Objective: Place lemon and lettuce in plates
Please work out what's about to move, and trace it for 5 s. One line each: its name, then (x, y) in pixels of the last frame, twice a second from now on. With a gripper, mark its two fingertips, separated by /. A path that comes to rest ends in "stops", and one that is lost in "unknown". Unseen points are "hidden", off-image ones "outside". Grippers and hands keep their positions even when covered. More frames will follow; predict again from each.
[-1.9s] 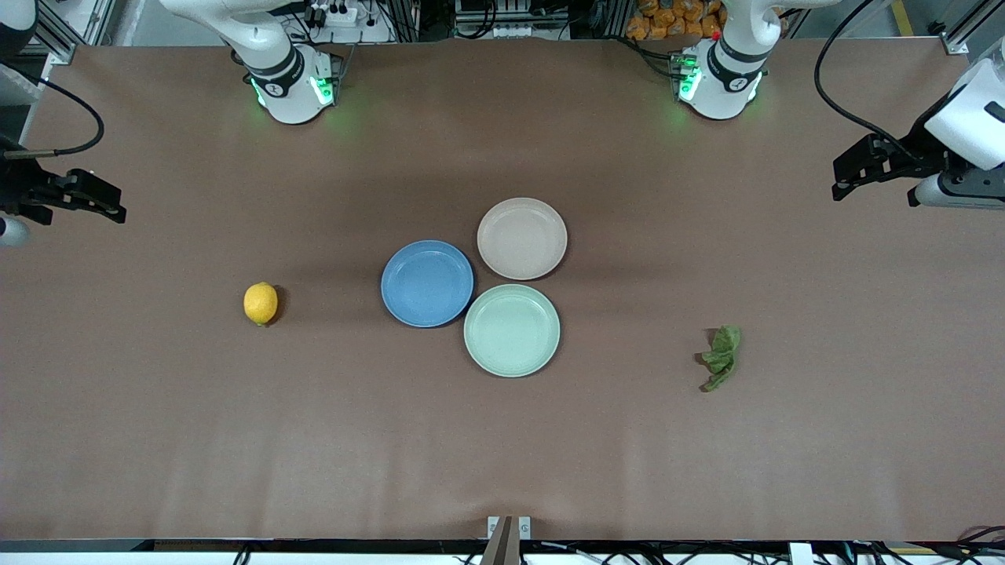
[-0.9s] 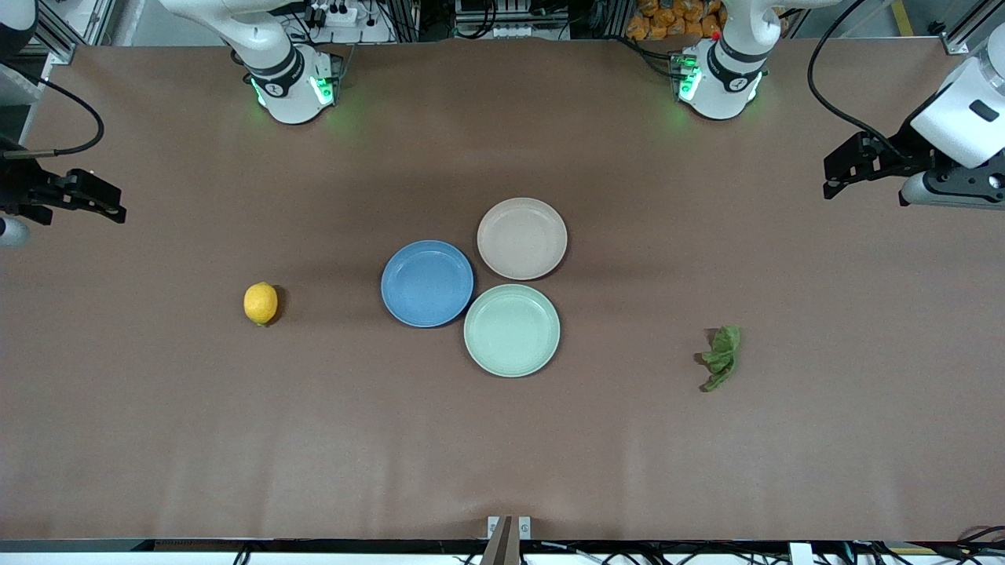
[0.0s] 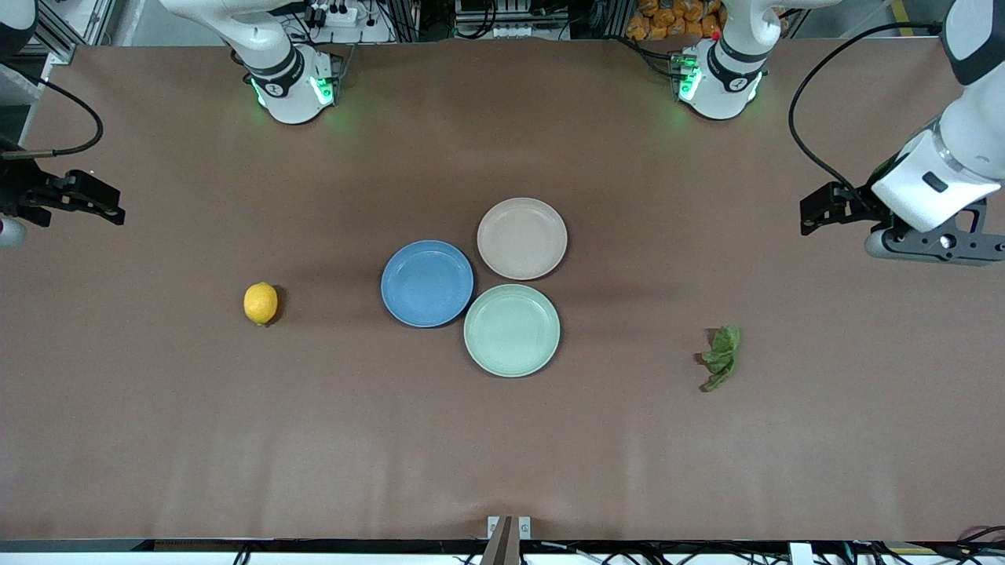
robot's left gripper: (805, 230)/(869, 236) (785, 265)/(845, 271) (735, 301)/(788, 308) (719, 322)/(766, 329) (710, 330)/(755, 336) (709, 335)/(753, 340) (703, 337)/(746, 343) (703, 343)/(740, 348) (714, 345)/(720, 345) (713, 348)/(714, 348) (710, 336)/(711, 336)
robot's right gripper: (54, 221)/(121, 218) (58, 226)/(125, 224) (86, 248)/(148, 245) (122, 267)/(179, 264) (173, 282)/(224, 278) (196, 289)/(242, 286) (217, 294)/(260, 291) (231, 299)/(272, 296) (239, 304)/(279, 301) (247, 309)/(286, 306) (255, 311)/(285, 308)

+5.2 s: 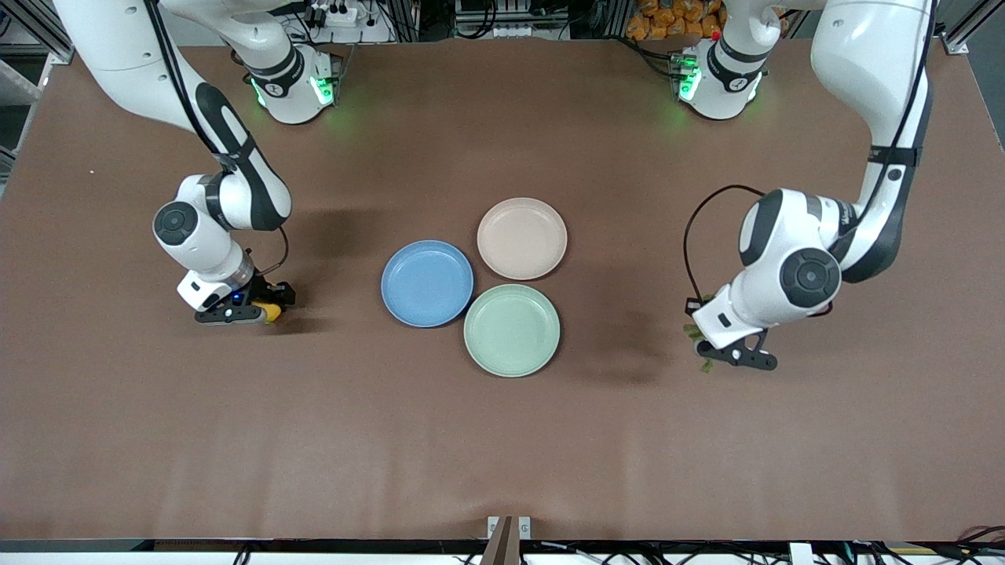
yellow lemon: (265, 306) (265, 308) (293, 308) (338, 299) (380, 290) (398, 286) (407, 285) (415, 284) stops
green lettuce leaf: (707, 339) (670, 307) (601, 266) (555, 247) (535, 239) (530, 237) stops
robot's left gripper: (704, 320)/(705, 320) (660, 288)/(661, 288) (593, 254)/(594, 254) (545, 228)/(546, 228) (524, 225)/(525, 225) (520, 227)/(521, 227) (513, 229)/(528, 227) (502, 241)/(542, 237) (534, 282)/(574, 272) (588, 318)/(630, 309) (645, 339)/(690, 338)
robot's right gripper: (259, 311)/(284, 309) (257, 312)/(282, 310) (286, 314)/(311, 312) (333, 304)/(358, 304) (373, 290)/(397, 292) (397, 288)/(421, 291) (402, 288)/(426, 291) (404, 287)/(431, 292) (389, 290)/(428, 298) (358, 297)/(400, 307) (275, 305)/(321, 314)

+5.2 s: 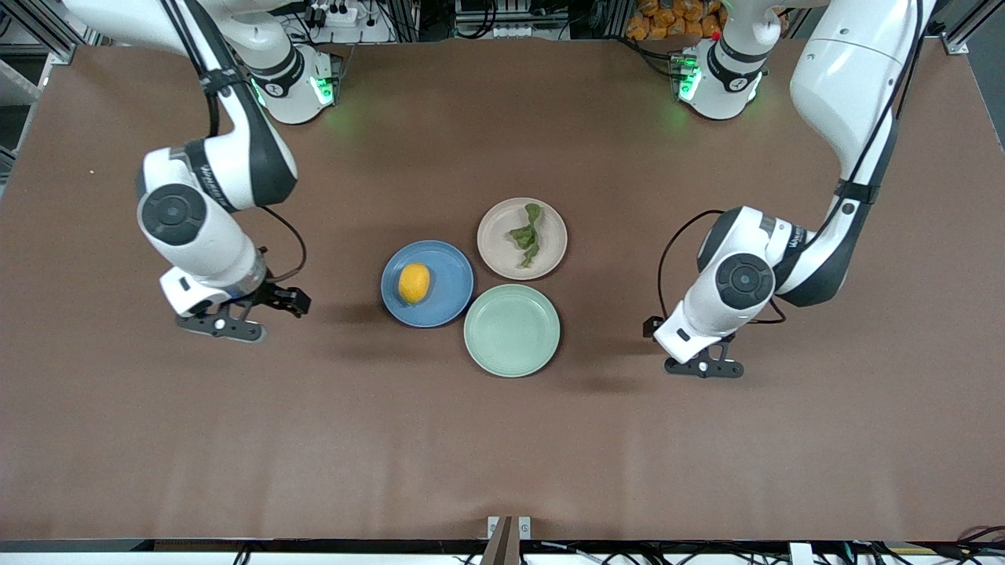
robot's left gripper: (657, 338)/(703, 341) (698, 318)/(745, 324) (712, 278)/(757, 282) (724, 269)/(772, 271) (757, 271)/(813, 274) (797, 235)/(860, 238) (827, 210)/(896, 211) stops
robot's right gripper: (248, 303)/(296, 312) (178, 287)/(231, 293) (132, 271)/(191, 276) (86, 258)/(152, 265) (47, 239)/(117, 246) (58, 236)/(125, 243) (58, 232)/(119, 239) (64, 229)/(123, 235) (80, 226)/(141, 230) (75, 224)/(137, 228) (72, 222)/(134, 227)

